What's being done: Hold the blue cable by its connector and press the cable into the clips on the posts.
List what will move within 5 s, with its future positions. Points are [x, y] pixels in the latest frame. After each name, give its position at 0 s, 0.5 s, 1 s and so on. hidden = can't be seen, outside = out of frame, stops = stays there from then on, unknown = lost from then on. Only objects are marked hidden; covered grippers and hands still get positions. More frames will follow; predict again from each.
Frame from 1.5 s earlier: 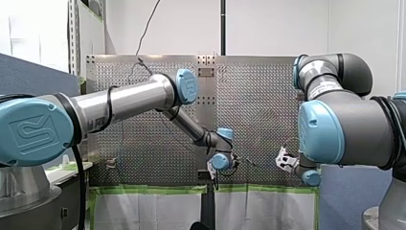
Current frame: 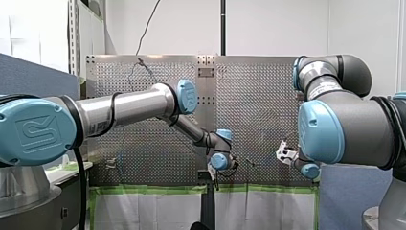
robot's left gripper: [235, 163] [233, 161] [233, 159] [237, 156] [236, 164] [243, 165] [251, 165] [250, 172] [252, 167] stops

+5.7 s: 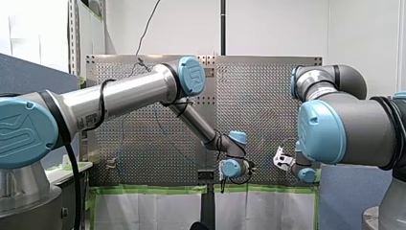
robot's left gripper: [251, 167] [252, 162] [246, 146] [241, 135] [236, 128] [231, 121] [224, 115] [216, 110] [208, 106] [200, 101] [194, 127]
robot's right gripper: [280, 157] [280, 157] [278, 158] [275, 158] [274, 157] [273, 157] [273, 157] [272, 158] [273, 151] [274, 144] [273, 138]

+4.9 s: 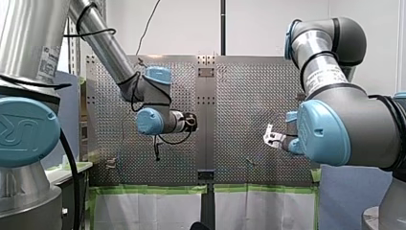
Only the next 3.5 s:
robot's left gripper: [195, 122] [191, 144] stops
robot's right gripper: [273, 140] [271, 131] stops

